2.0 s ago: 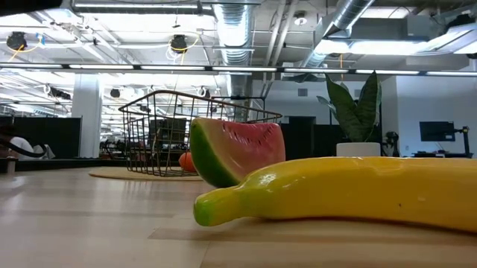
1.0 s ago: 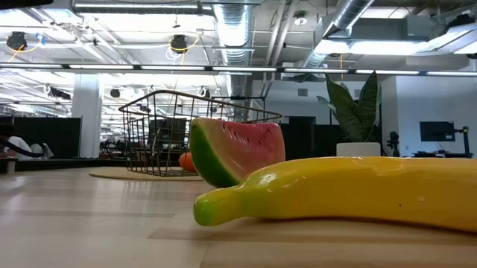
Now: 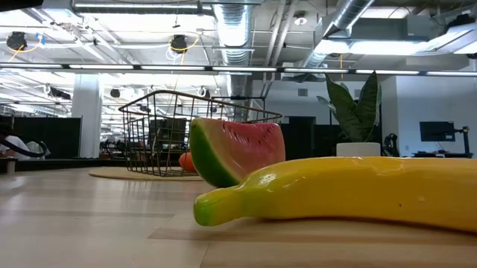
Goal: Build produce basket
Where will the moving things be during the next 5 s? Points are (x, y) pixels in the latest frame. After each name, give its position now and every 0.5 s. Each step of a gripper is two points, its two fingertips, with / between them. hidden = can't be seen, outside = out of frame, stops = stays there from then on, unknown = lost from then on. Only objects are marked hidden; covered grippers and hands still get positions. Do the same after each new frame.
red apple: hidden hidden (0, 119) (0, 124) (6, 126) (0, 134) (0, 137) (0, 142) stops
robot's left gripper: outside outside outside outside outside outside outside outside outside (5, 82)/outside outside

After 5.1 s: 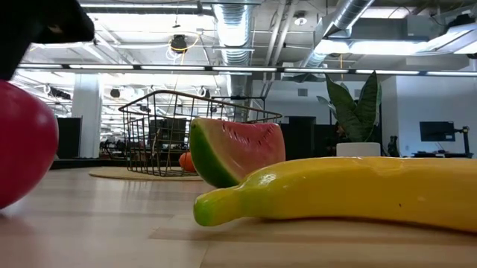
red apple: (0, 143) (0, 143) (0, 143) (0, 143) (0, 143) (0, 143) (0, 143) (0, 143) (31, 144) (109, 148) (172, 151)
robot's left gripper: (2, 80)/outside (88, 73)/(75, 58) (213, 72)/(223, 58) (65, 67)/(53, 50) outside outside outside outside outside (85, 138)/(85, 138) (174, 101)/(174, 101)

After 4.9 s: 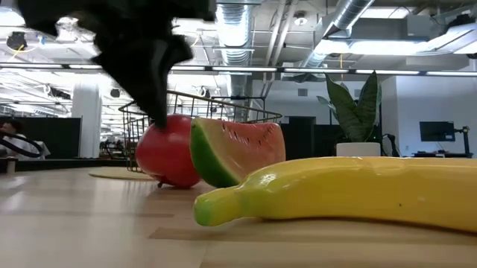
robot's left gripper: (164, 123)/(164, 123) (119, 106)/(119, 106) (170, 121)/(170, 121) (159, 66)/(159, 66) (128, 36)/(128, 36) (134, 33)/(134, 33) (161, 32)/(161, 32) (181, 43)/(181, 43) (177, 43)/(177, 43) (123, 39)/(123, 39) outside
robot's right gripper: outside outside outside outside outside outside (396, 11)/(396, 11) (387, 60)/(387, 60) (349, 59)/(349, 60) (316, 66)/(316, 70) (277, 93)/(274, 97)

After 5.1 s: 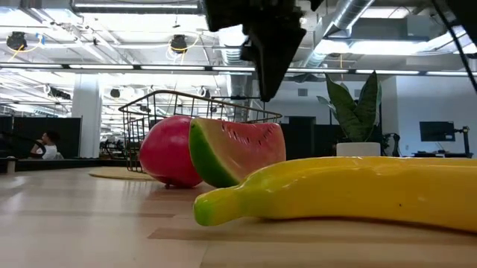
watermelon slice: (236, 153) (241, 150) (243, 151) (251, 89) (234, 33) (205, 60) (183, 119) (200, 151) (183, 145) hidden hidden
robot's left gripper: outside outside outside outside outside outside outside outside outside outside (83, 81)/(83, 81)
robot's right gripper: (273, 98)/(268, 102) (279, 123)/(261, 126) (266, 158)/(251, 158) (276, 112)/(274, 113) (231, 16)/(233, 19) (194, 68)/(196, 70) (178, 118)/(181, 119) (196, 150)/(198, 150) (183, 115)/(199, 124) (223, 10)/(239, 31) outside

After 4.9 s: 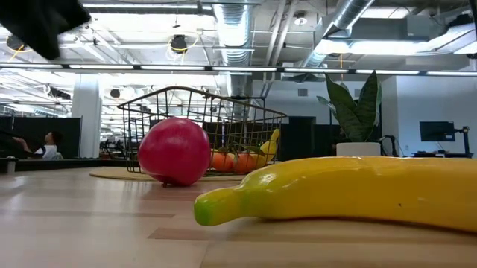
red apple: (174, 152) (174, 152) (174, 152) (174, 152) (174, 152) (174, 152) (175, 152) (184, 151) (187, 150) (183, 147) (220, 145)
robot's left gripper: (55, 59)/(55, 59) (97, 106)/(97, 106) (96, 121)/(96, 121) (93, 116)/(93, 116) (106, 108)/(106, 108) (129, 125)/(129, 125) (135, 124)/(135, 124) (138, 141)/(138, 141) (136, 141)/(136, 141) (146, 134)/(146, 134) (164, 121)/(164, 121)
robot's right gripper: outside (273, 67)/(286, 70) (255, 70)/(255, 70) outside (337, 13)/(338, 13) (234, 66)/(234, 66) (231, 143)/(231, 143) (201, 118)/(201, 118) (226, 148)/(226, 148) (216, 136)/(216, 136) (206, 119)/(206, 119)

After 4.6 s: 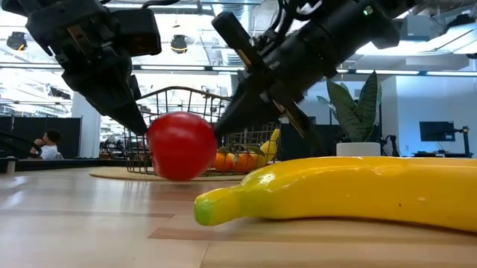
red apple: (182, 146) (230, 145) (278, 145) (316, 156) (323, 157) (317, 157) (314, 157) (316, 157) (317, 157) (321, 157) (333, 157)
robot's left gripper: (147, 133)/(147, 133) (178, 108)/(178, 108) (195, 102)/(195, 102) (189, 72)/(189, 72) (179, 53)/(179, 53) (177, 53)/(177, 53) stops
robot's right gripper: (212, 127)/(212, 127) (205, 119)/(205, 119) (158, 40)/(158, 40) (204, 55)/(204, 55) (340, 78)/(340, 78) (425, 45)/(425, 45) (422, 56)/(422, 56) (404, 61)/(404, 61) (383, 61)/(383, 61) (345, 60)/(345, 60) (303, 60)/(303, 60)

